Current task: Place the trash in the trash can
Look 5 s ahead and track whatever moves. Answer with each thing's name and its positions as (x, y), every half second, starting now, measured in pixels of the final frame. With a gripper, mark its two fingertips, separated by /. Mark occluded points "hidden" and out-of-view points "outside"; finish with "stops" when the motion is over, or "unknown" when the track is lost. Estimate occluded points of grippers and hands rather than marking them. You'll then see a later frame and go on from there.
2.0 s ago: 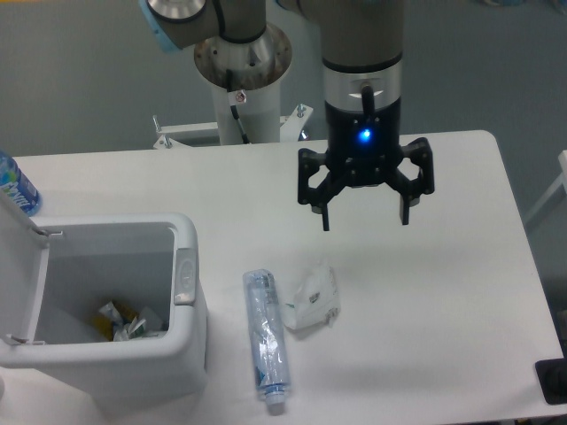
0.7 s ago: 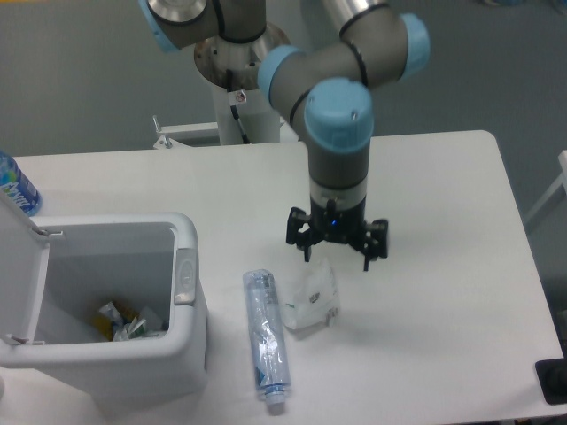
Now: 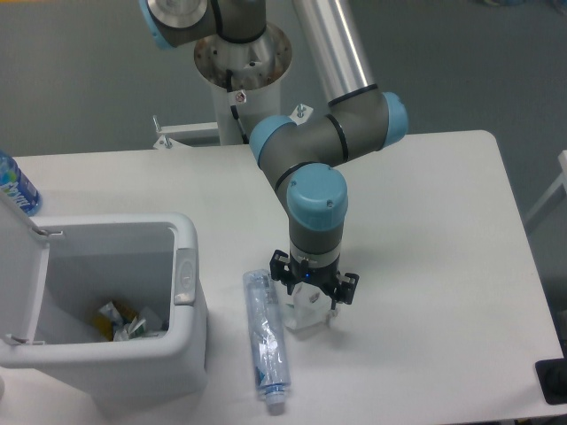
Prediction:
crumpled white plastic wrapper: (312, 303) (313, 314) (320, 325) (290, 321) (168, 276) (125, 284) (142, 317) (147, 325) stops
gripper: (333, 305)/(294, 292) (317, 300)/(317, 300) (339, 300)/(339, 300) (312, 293)/(312, 293) (214, 222)/(214, 222) (115, 223)/(87, 209) (156, 228)/(81, 195) (352, 288)/(291, 287) (345, 361)/(290, 370) (311, 391)/(257, 397) (310, 399)/(258, 406)

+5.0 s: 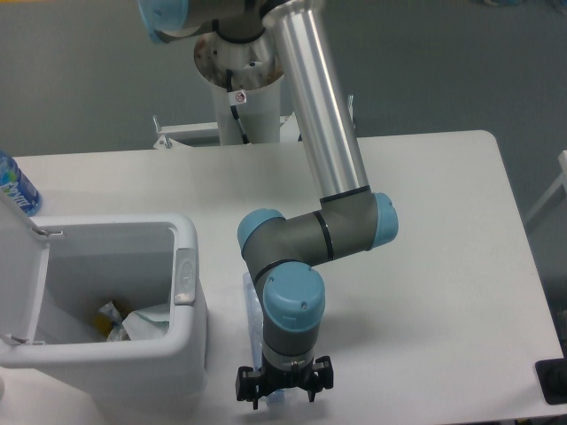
clear plastic bottle: (267, 338) (267, 338) (267, 338) (267, 338) (269, 338) (270, 337) (284, 330) (338, 313) (348, 292) (255, 282) (156, 279)
gripper: (310, 399)/(258, 406) (305, 402)/(253, 408) (297, 404)/(255, 409) (295, 405)/(258, 410) (291, 406)/(269, 409) (285, 407)/(274, 409) (285, 403)/(280, 404) (385, 391)/(377, 393) (420, 357)/(410, 360) (288, 323)/(276, 325) (150, 320)/(137, 320)

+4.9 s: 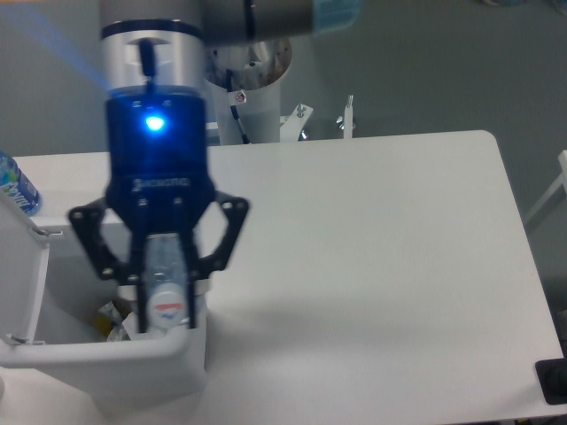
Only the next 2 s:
clear plastic bottle: (166, 274) (124, 297) (135, 295) (145, 299) (149, 305)
gripper: (176, 317)/(163, 318) (117, 352)/(104, 352) (105, 385)/(88, 385) (149, 338)/(49, 339) (376, 285)/(291, 302)

